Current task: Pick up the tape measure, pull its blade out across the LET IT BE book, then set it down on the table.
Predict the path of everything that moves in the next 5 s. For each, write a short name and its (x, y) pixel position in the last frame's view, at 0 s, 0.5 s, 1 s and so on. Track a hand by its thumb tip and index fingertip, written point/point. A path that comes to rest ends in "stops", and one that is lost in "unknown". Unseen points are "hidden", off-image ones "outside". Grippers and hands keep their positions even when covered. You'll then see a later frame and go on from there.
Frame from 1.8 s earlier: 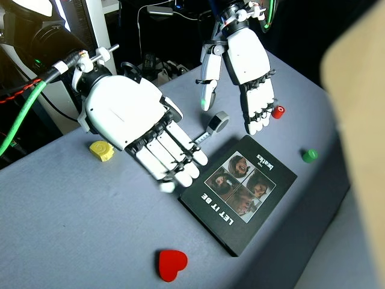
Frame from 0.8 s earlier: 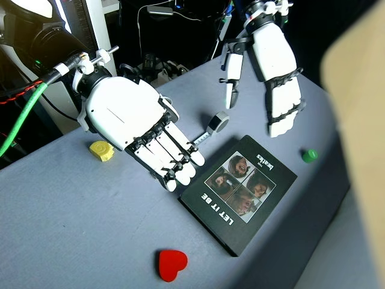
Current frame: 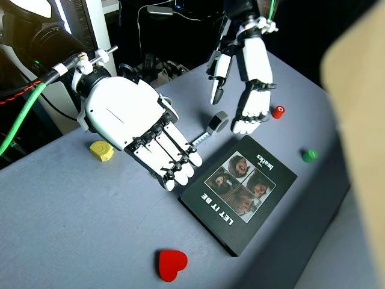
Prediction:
grey tape measure: (218, 123) (218, 123) (218, 123) (218, 123) (218, 123) (218, 123) (221, 122) (229, 120) (237, 117) (253, 115) (263, 119)
left robot hand: (175, 122)/(200, 163) (175, 122)/(199, 163) (174, 122)/(198, 164) (174, 122)/(198, 164) (174, 122)/(197, 164) (174, 122)/(197, 164) (177, 121)/(201, 163) (185, 121)/(211, 159) (192, 121)/(221, 155) (220, 129)/(249, 149) (228, 147)/(250, 158)
right robot hand: (214, 104)/(235, 132) (212, 106)/(232, 132) (211, 109)/(229, 133) (210, 111)/(226, 133) (210, 112)/(225, 134) (209, 113)/(224, 134) (212, 113)/(226, 134) (221, 112)/(234, 132) (230, 111)/(241, 129) (245, 112)/(257, 130) (255, 115)/(267, 132)

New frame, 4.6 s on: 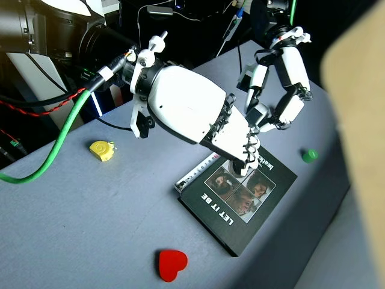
grey tape measure: (256, 115) (264, 120) (271, 121) stops
left robot hand: (226, 131)/(256, 148) (228, 151)/(249, 160) (231, 157)/(250, 164) (228, 166)/(246, 172) (227, 170)/(246, 176) (226, 173)/(246, 179) (225, 174)/(244, 181) (225, 175)/(245, 182) (225, 175)/(245, 182) (228, 176)/(244, 182) (231, 175)/(241, 181)
right robot hand: (248, 113)/(260, 130) (257, 115)/(269, 133) (263, 117)/(276, 134) (265, 117)/(279, 135) stops

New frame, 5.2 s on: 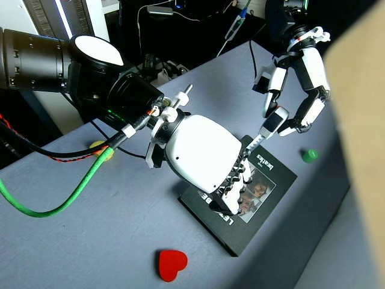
left robot hand: (232, 175)/(240, 180) (226, 181)/(235, 186) (221, 187)/(230, 193) (217, 195)/(225, 202) (213, 206)/(221, 213) (205, 222)/(215, 230) (199, 234)/(209, 244) (193, 245)/(203, 256) (188, 256)/(197, 269) (189, 250)/(201, 271) (194, 227)/(220, 286)

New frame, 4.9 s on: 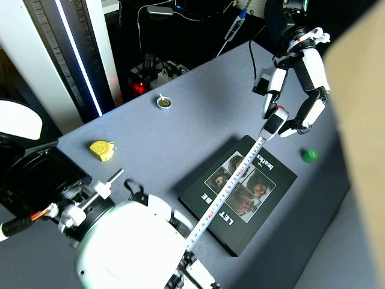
grey tape measure: (274, 123) (276, 122) (285, 125) (294, 128) (293, 128) (289, 127) (288, 127) (287, 126) (285, 126) stops
left robot hand: (192, 231)/(217, 287) (203, 188)/(245, 273) (207, 153)/(255, 223) (210, 129)/(252, 192) (196, 127)/(228, 191) (178, 112)/(212, 167) (170, 114)/(203, 167) (168, 114)/(202, 165) (167, 114)/(202, 164) stops
right robot hand: (265, 118)/(280, 136) (266, 118)/(282, 135) (276, 120)/(292, 136) (286, 122)/(301, 138) (285, 122)/(299, 138) (281, 121)/(295, 137) (280, 121)/(294, 136) (279, 121)/(292, 136) (278, 121)/(290, 136) stops

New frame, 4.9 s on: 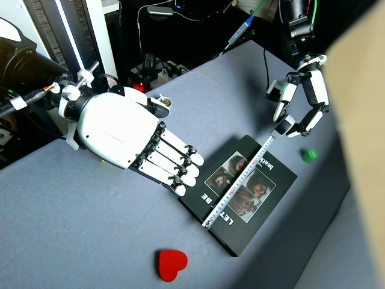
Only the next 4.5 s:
grey tape measure: (283, 126) (282, 126) (271, 120) (258, 110) (248, 106) (237, 110) (235, 117) (239, 123) stops
left robot hand: (168, 113)/(202, 163) (168, 113)/(202, 162) (168, 113)/(202, 161) (167, 112)/(203, 160) (167, 111)/(203, 158) (166, 111)/(202, 158) (166, 111)/(202, 158) (166, 111)/(202, 157) (163, 115)/(194, 160) (158, 130)/(165, 148)
right robot hand: (276, 121)/(288, 136) (274, 121)/(288, 137) (265, 114)/(276, 131) (251, 104)/(261, 120) (241, 100)/(251, 116) (231, 103)/(241, 119) (233, 106)/(246, 126) (245, 101)/(279, 131) (265, 108)/(306, 141) (253, 130)/(267, 129)

